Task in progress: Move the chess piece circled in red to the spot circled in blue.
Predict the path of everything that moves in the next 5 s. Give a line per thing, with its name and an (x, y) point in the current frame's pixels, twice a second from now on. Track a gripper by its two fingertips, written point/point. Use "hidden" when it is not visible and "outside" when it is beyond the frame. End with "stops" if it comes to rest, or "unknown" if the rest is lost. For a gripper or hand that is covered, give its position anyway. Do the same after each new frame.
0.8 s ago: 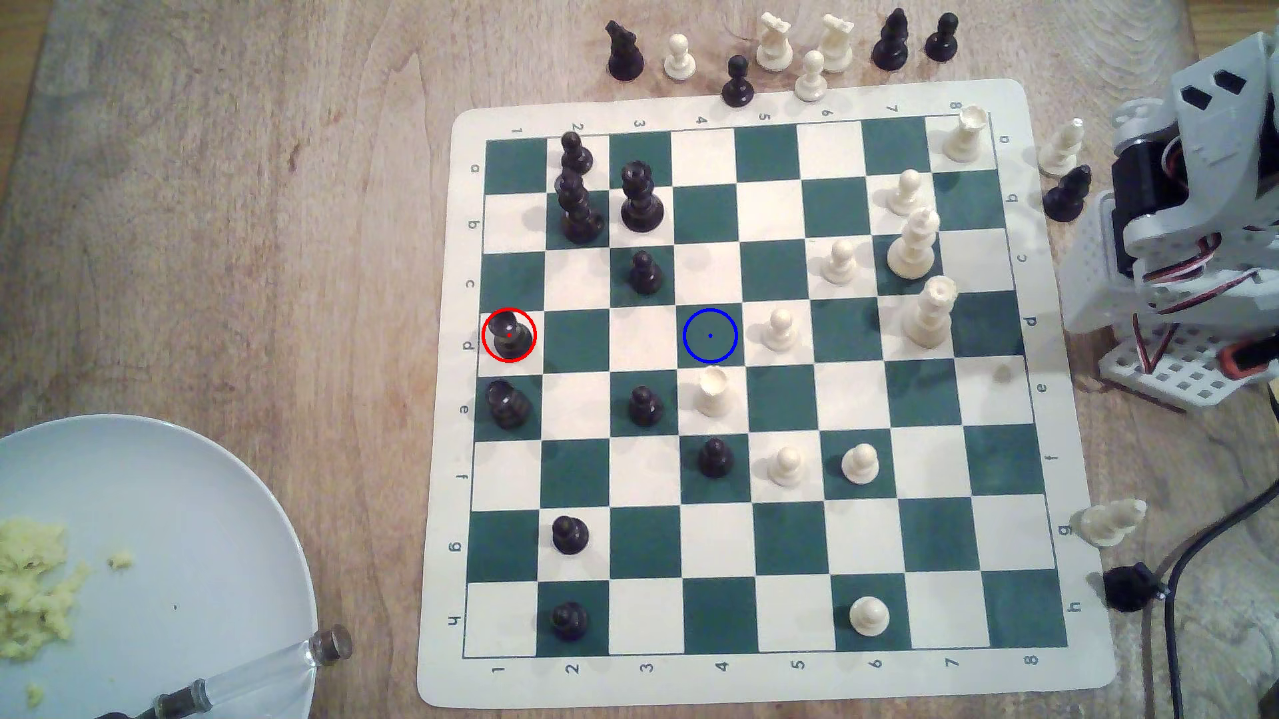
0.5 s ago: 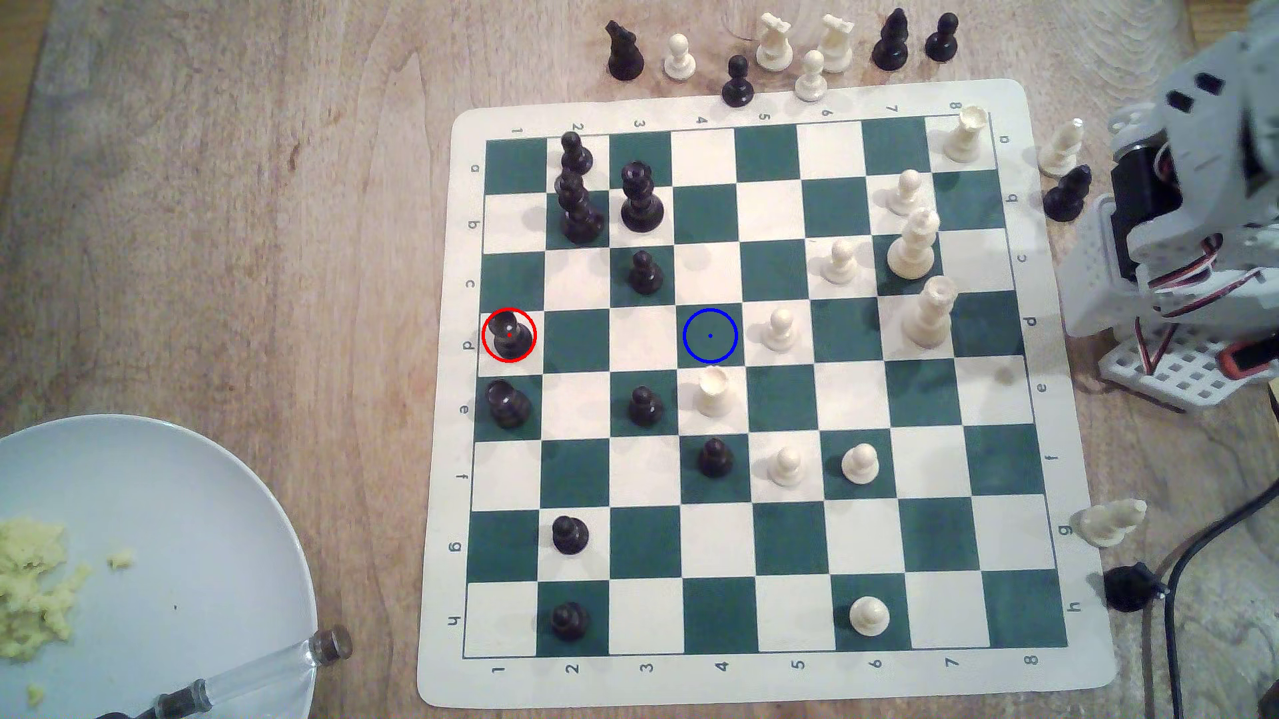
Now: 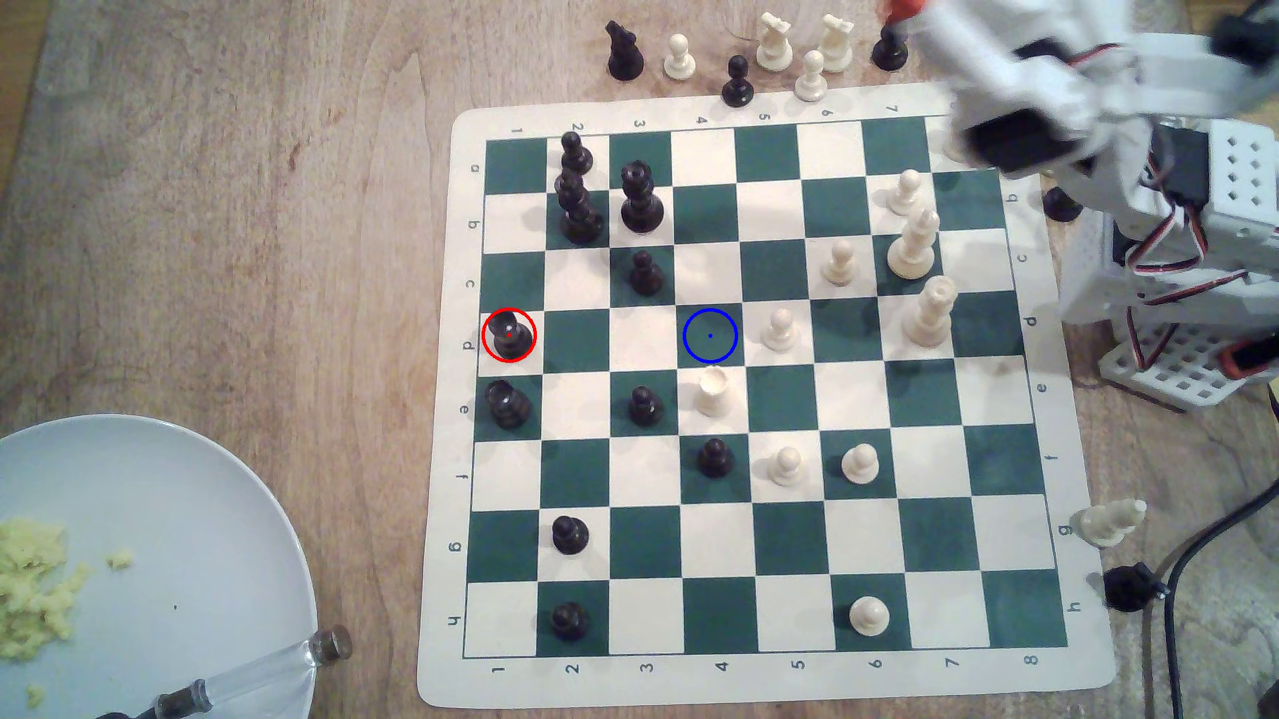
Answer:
gripper: outside (676, 122)/(676, 130) (617, 239)/(617, 242) (547, 283)/(546, 296) (506, 296)/(501, 324) (487, 321)/(482, 351) (491, 325)/(486, 354) (486, 322)/(481, 354) (489, 306)/(484, 338) (495, 331)/(491, 363) (504, 335)/(501, 365)

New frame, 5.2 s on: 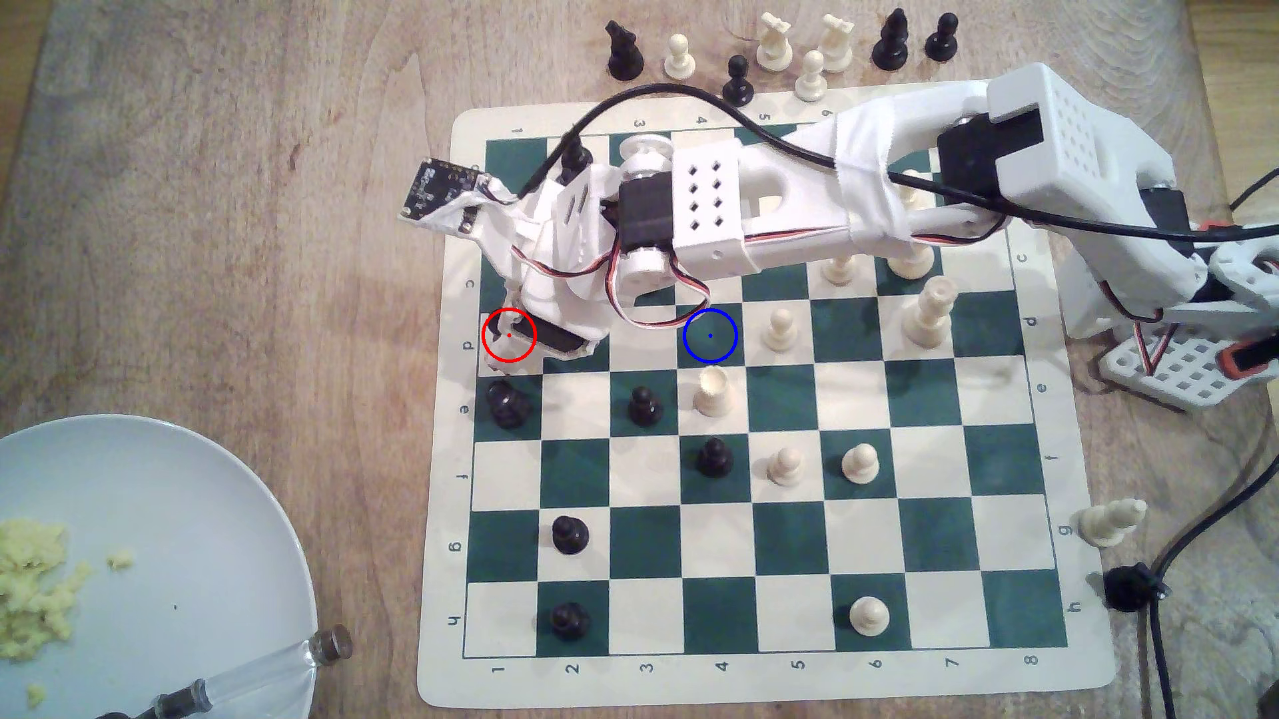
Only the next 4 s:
black rook: (510, 334) (505, 326) (525, 307) (602, 297) (681, 313) (707, 330) stops
gripper: (505, 336)/(502, 366) (502, 334)/(501, 345) (489, 323)/(487, 334) (591, 284)/(590, 295) (676, 311)/(676, 322) (691, 334)/(692, 345) (703, 340)/(705, 351) (700, 330)/(702, 341) (695, 326)/(698, 345)

